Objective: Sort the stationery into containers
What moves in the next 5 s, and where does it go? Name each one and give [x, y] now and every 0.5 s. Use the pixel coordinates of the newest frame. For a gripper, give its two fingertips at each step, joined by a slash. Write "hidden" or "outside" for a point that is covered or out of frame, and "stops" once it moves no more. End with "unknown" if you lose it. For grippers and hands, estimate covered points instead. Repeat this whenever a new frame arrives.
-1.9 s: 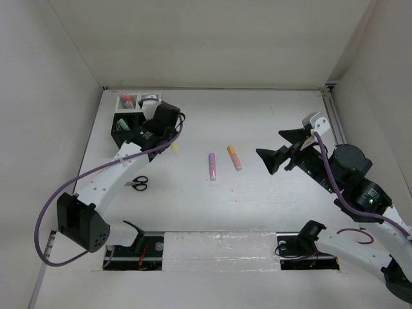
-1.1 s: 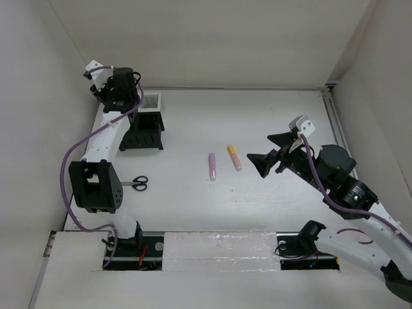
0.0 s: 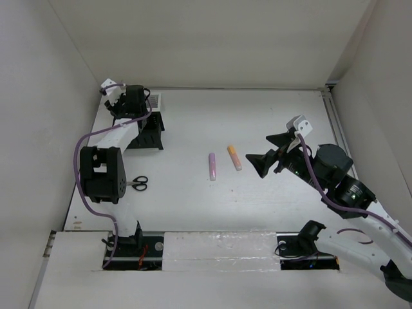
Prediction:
robot's left gripper: [112, 112]/[114, 110] [112, 116]/[122, 106] [136, 88]/[158, 72] [201, 155]/[223, 153] [199, 162]/[216, 160] [204, 160]/[208, 160] [138, 96]/[141, 94] [104, 111]/[107, 108] [109, 110]/[111, 108] [107, 114]/[117, 103] [119, 89]/[139, 72]
robot's right gripper: [247, 154]/[266, 137] [247, 153]/[266, 136] [258, 143]/[282, 129] [272, 137]/[298, 125] [255, 138]/[280, 127] [259, 137]/[284, 126] [250, 140]/[273, 127] [245, 141]/[267, 128] [244, 143]/[265, 129] [243, 143]/[264, 129] [251, 139]/[274, 127]

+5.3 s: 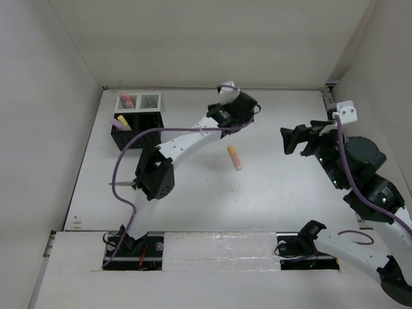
orange highlighter: [234, 158] [234, 158] [236, 158] [230, 158] [225, 158] hidden hidden [113, 111] [114, 111] [117, 115] [118, 116]
robot's left gripper: [219, 122]/[242, 115] [221, 152]/[241, 144] [222, 155]/[237, 149] [223, 152]/[227, 151] [215, 150]/[219, 149] [155, 100]/[159, 98] [98, 101]/[100, 98] [104, 107]/[106, 104] [105, 106]/[107, 103] [108, 110]/[110, 107] [108, 111]/[110, 108]
robot's right gripper: [282, 126]/[311, 120] [297, 131]/[327, 127] [291, 135]/[320, 129] [295, 135]/[324, 130] [293, 135]/[322, 129] [287, 134]/[314, 128] [269, 138]/[294, 128] [265, 136]/[290, 125] stops

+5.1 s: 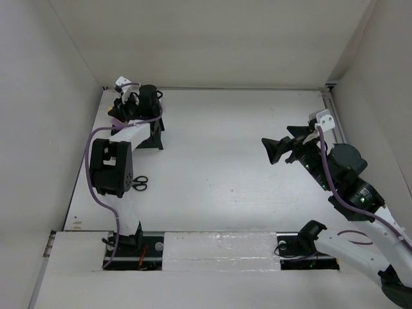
robot's left gripper: [109, 112]/[111, 109] [108, 117]/[116, 107] [97, 86]/[114, 65] [85, 130]/[103, 106] [117, 177]/[132, 155] [126, 190]/[138, 168] [94, 172]/[106, 146] [75, 186]/[84, 157] [75, 183]/[86, 155] [77, 181]/[88, 153] [77, 180]/[89, 152]
robot's right gripper: [263, 137]/[287, 126] [262, 137]/[286, 126] [259, 137]/[282, 125] [254, 136]/[277, 123] [223, 148]/[239, 130] [213, 154]/[228, 133] [176, 168]/[184, 148] [145, 181]/[147, 171] [137, 176]/[140, 170] [139, 177]/[141, 172] [141, 181]/[143, 176]

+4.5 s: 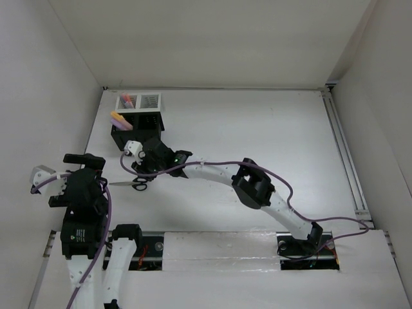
black-handled scissors: [131, 183] [131, 183] [135, 183] [139, 183] [139, 183] [140, 183] [140, 183] [140, 183] [141, 184] [146, 187] [158, 172]
robot's left gripper: [77, 181]/[88, 153] [77, 180]/[89, 152] [77, 180]/[89, 152] [77, 180]/[89, 152] [77, 180]/[89, 152] [77, 180]/[89, 152] [77, 179]/[89, 152] [77, 179]/[89, 152] [76, 180]/[88, 152] [76, 180]/[89, 153] [91, 168]/[109, 146]
robot's right gripper: [139, 177]/[141, 172] [141, 181]/[143, 176] [141, 181]/[143, 177] [147, 188]/[150, 183] [146, 190]/[150, 183] [145, 183]/[149, 176] [148, 184]/[152, 178] [150, 183]/[153, 177] [151, 182]/[153, 178] [154, 181]/[154, 181] [181, 168]/[181, 168]

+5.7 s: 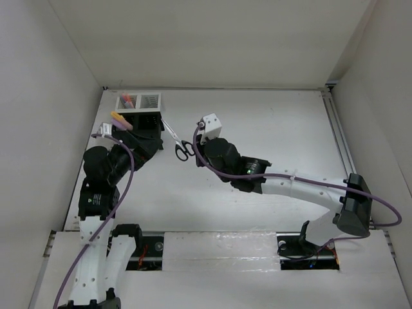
black-handled scissors: [178, 142] [171, 146] [165, 150] [156, 139] [140, 109] [138, 98] [145, 103] [146, 104] [146, 105] [147, 107] hidden
robot's left gripper: [147, 151]/[161, 140] [152, 146]/[163, 137] [158, 141]/[160, 140] [155, 138]/[155, 138] [130, 104]/[131, 103] [128, 94]/[129, 93] [131, 100]/[132, 99] [131, 107]/[132, 106] [131, 107]/[132, 106] [132, 110]/[138, 106] [119, 103]/[137, 89]
robot's right gripper: [194, 145]/[194, 145] [185, 147]/[185, 147] [178, 151]/[178, 151] [168, 157]/[186, 145] [199, 147]/[220, 137] [208, 152]/[228, 142] stops

